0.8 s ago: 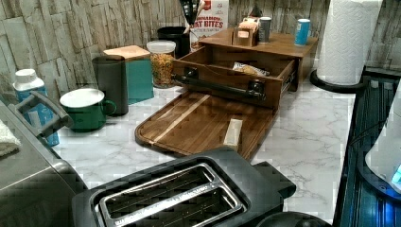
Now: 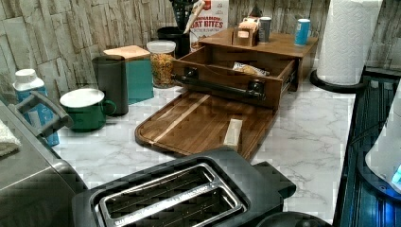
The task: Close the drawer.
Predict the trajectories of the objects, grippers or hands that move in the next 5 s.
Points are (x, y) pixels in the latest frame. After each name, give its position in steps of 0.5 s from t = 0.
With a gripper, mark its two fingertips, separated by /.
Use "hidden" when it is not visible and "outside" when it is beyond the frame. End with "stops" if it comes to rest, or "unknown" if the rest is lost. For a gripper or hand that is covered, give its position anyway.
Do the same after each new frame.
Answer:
wooden drawer with black handle: (236, 76) (236, 76) (236, 76) (236, 76) (236, 76) (237, 75) (245, 68) (254, 60) stops
black robot gripper: (181, 29)/(184, 28) (188, 56)/(190, 53) (194, 82)/(197, 79) (197, 96)/(200, 93) (202, 95)/(204, 92) (206, 92)/(209, 89) (218, 84)/(220, 81) (231, 73)/(232, 70) stops

